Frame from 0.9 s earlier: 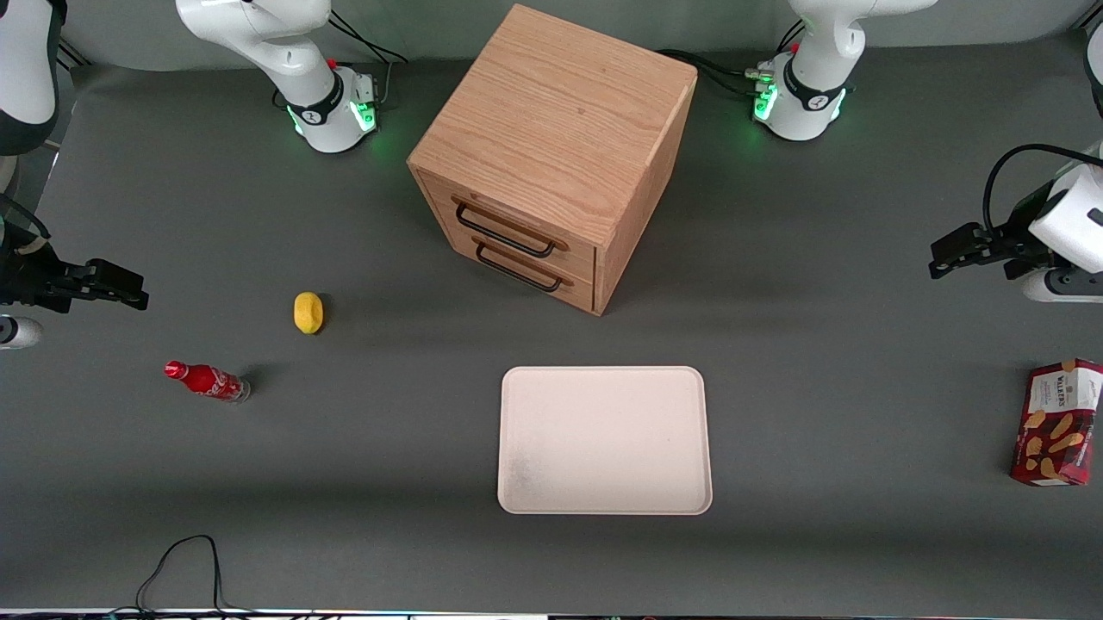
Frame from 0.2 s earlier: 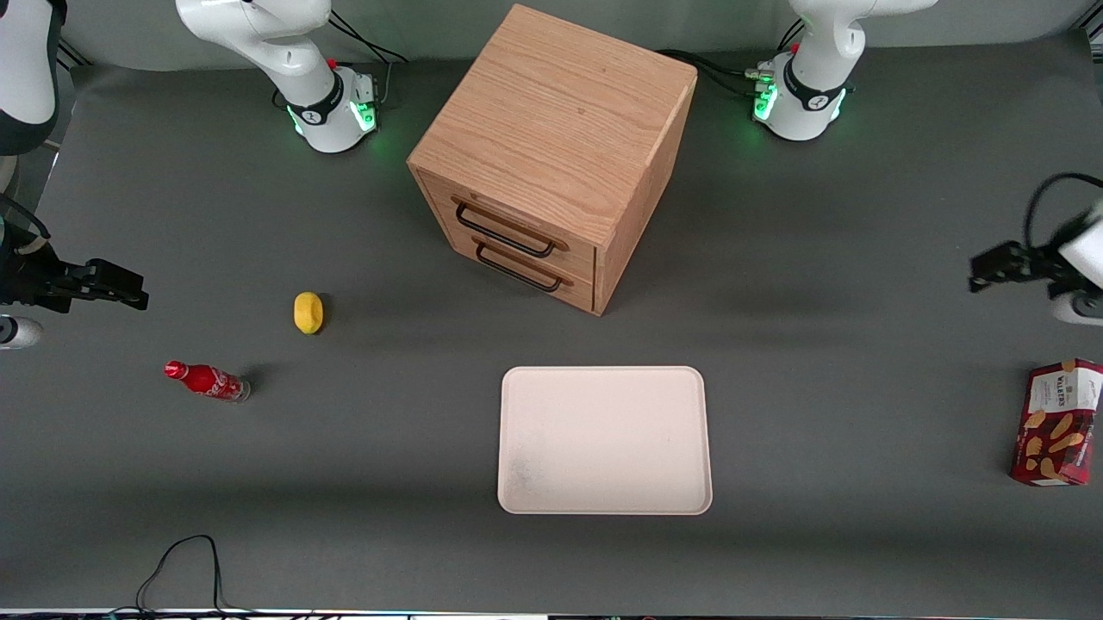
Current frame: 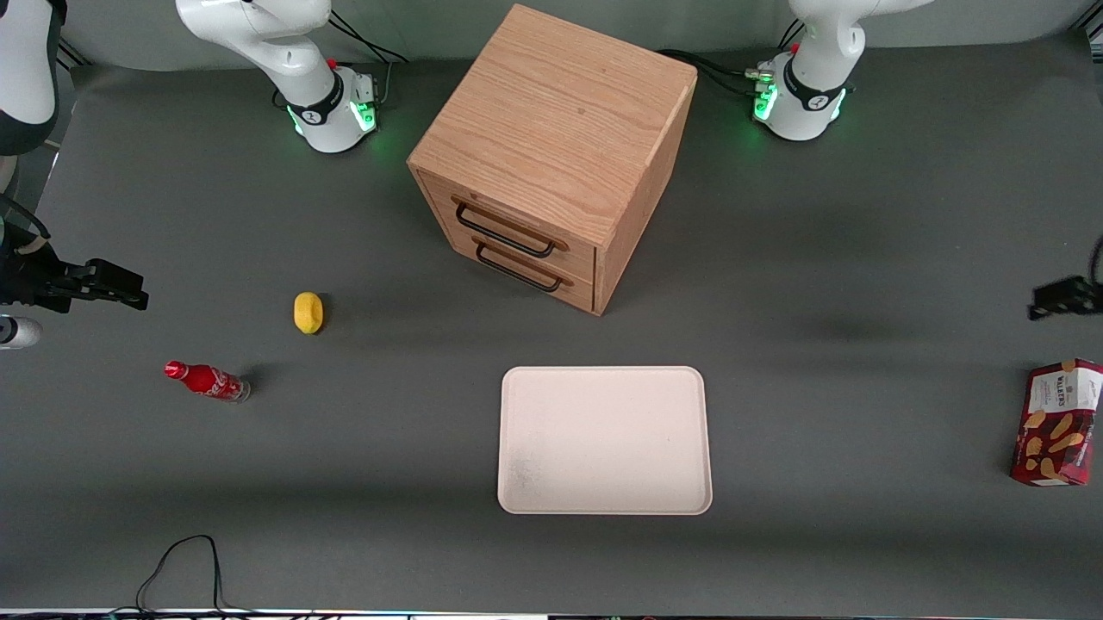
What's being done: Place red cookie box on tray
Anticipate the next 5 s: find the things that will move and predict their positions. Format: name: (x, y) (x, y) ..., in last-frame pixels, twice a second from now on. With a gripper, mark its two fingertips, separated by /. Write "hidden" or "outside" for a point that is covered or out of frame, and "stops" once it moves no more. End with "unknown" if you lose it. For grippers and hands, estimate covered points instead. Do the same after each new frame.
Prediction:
red cookie box: (1058, 424) (1058, 424) (1058, 424) (1056, 428) (1012, 411) (947, 381) (831, 376) (730, 411) (698, 431) stops
gripper: (1031, 315)/outside (1085, 384)/outside (1045, 404)/(1100, 434) (1047, 422)/(1066, 432) (1075, 421)/(1080, 425) (1012, 371)/(1019, 373) (804, 372)/(810, 372) (708, 422)/(713, 423) (693, 433)/(698, 433) (676, 437)/(714, 437) (814, 393)/(878, 386)

